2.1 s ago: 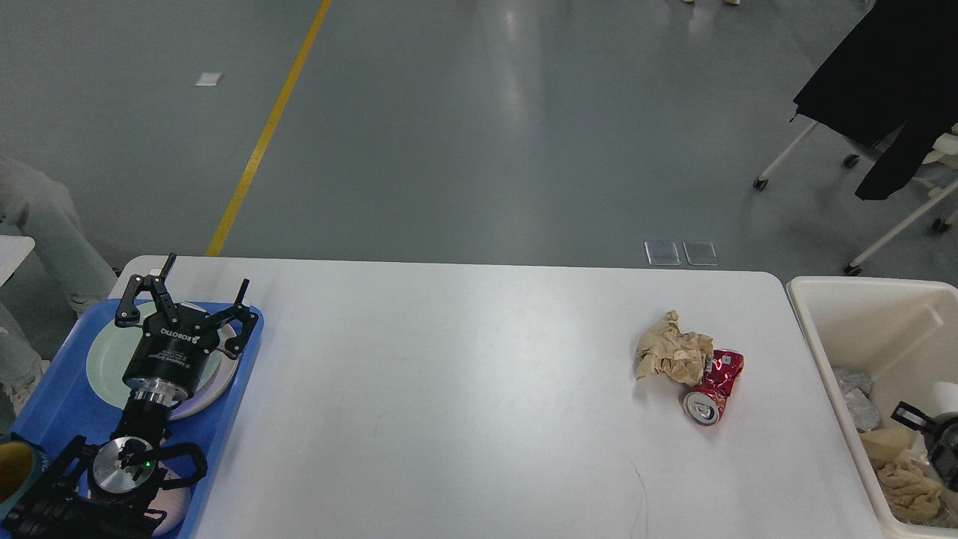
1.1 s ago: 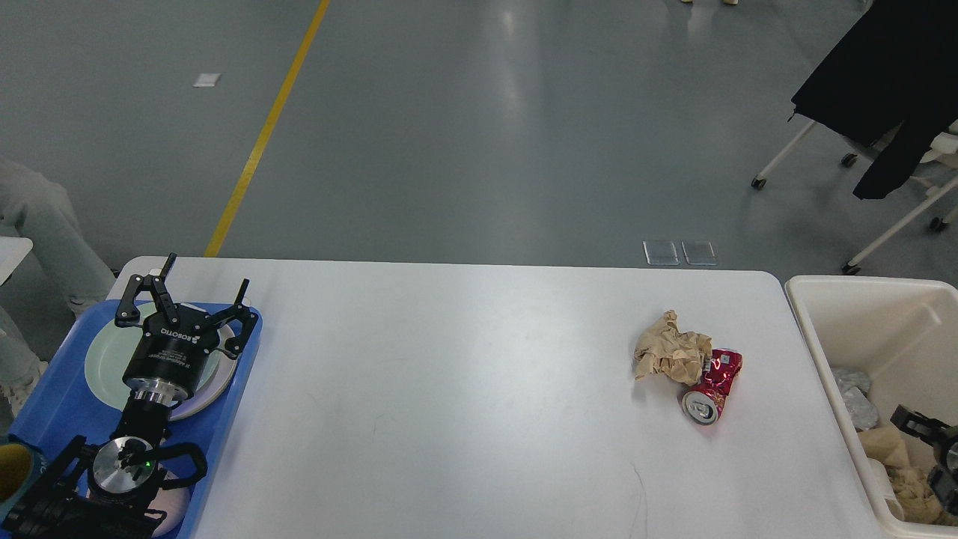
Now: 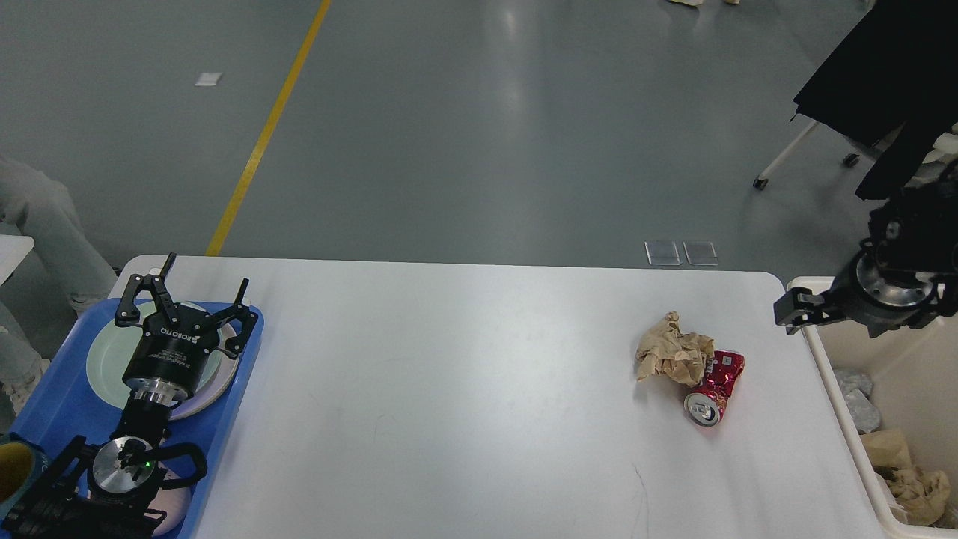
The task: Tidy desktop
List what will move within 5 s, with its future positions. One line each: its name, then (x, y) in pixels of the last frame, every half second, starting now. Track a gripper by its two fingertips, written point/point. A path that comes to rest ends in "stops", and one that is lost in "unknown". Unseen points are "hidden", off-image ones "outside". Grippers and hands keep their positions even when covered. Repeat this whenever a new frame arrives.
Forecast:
crumpled brown paper: (672, 352) (672, 352) (672, 352) (672, 352) (672, 352) (672, 352) (671, 352) (669, 352) (663, 326) (713, 312) (802, 318)
robot's right gripper: (776, 316)/(852, 314) (725, 296)/(811, 293) (714, 302)/(798, 303) (706, 290)/(777, 295) (678, 309)/(737, 320) (641, 332)/(697, 336) (650, 348)/(669, 350) (652, 352)/(652, 352) (640, 321)/(640, 321) (701, 307)/(701, 307) (750, 310)/(750, 310)

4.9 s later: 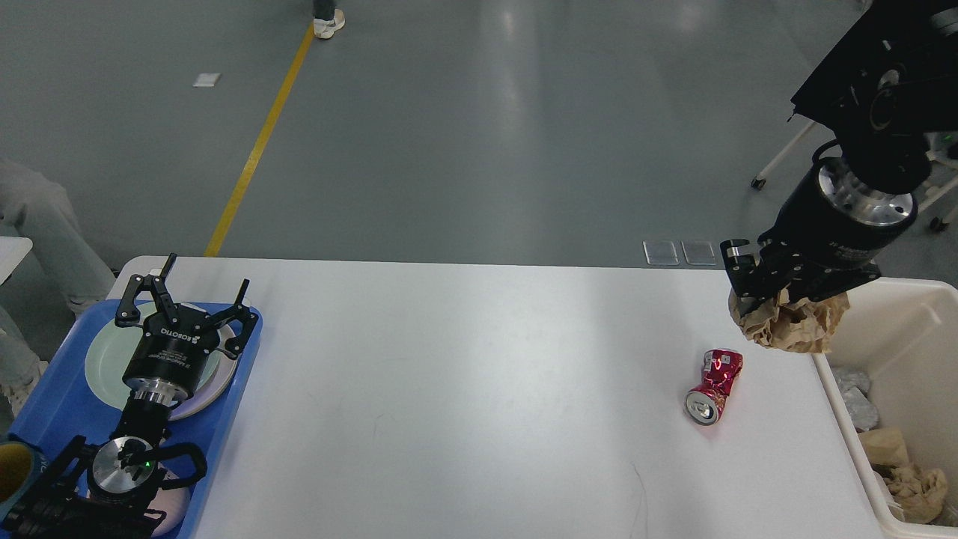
crumpled brown paper: (789, 316) (871, 329) (941, 394) (936, 446) (927, 459) (906, 460) (886, 454) stops
robot's right gripper: (746, 312)/(746, 312) (833, 324)/(833, 324) (930, 389)/(930, 389) (931, 444)/(931, 444) (896, 438)/outside (895, 432)/outside (886, 365)/outside (789, 307)/(870, 300) (767, 299)/(858, 291) (765, 311)/(852, 304) (731, 335)/(801, 345)

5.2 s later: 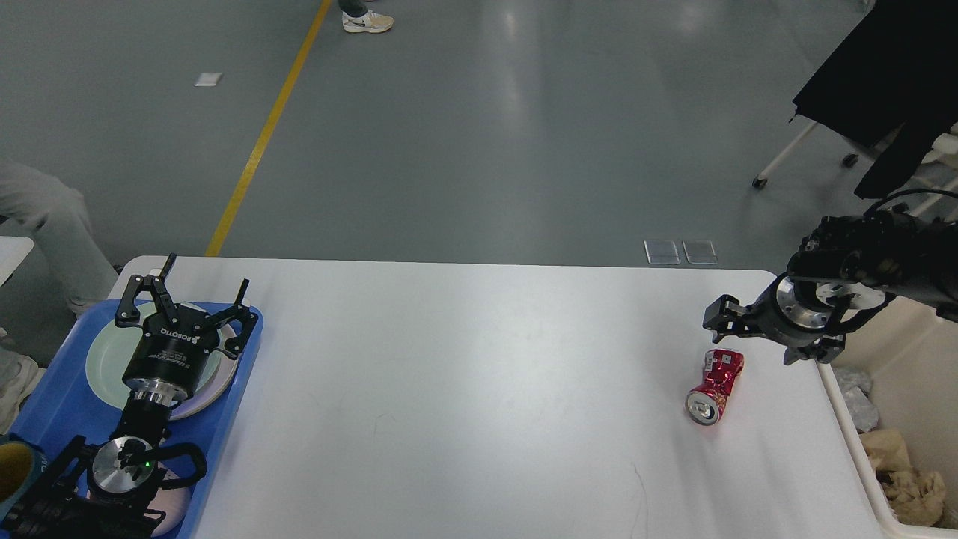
crushed red can: (714, 386) (714, 386) (714, 386) (715, 387) (718, 388) (725, 374) (758, 348) (822, 324) (874, 317) hidden hidden
robot's right gripper: (713, 341)/(777, 362) (691, 368)/(750, 385) (688, 374)/(746, 390) (703, 378)/(743, 389) (713, 384)/(725, 387) (723, 376)/(723, 376) (744, 355)/(744, 355) (807, 340)/(807, 340) (919, 341)/(919, 341) outside (934, 441)/(934, 441)

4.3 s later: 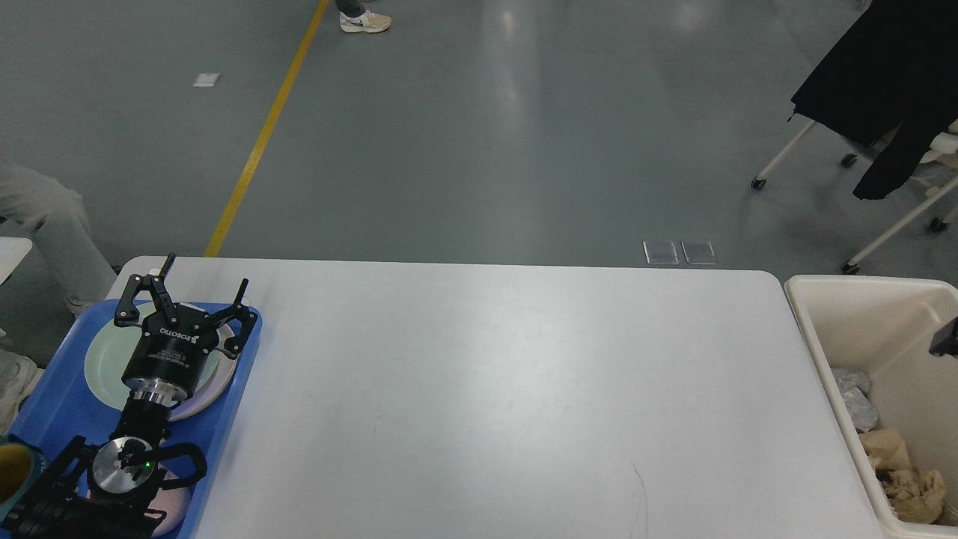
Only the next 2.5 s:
crushed red can: hidden hidden (922, 436) (899, 470) (889, 486) (891, 488)
robot's right gripper: outside (937, 435)/(937, 435) (899, 431)/outside (903, 401)/outside (888, 315)/(890, 371) (850, 203)/(799, 248)

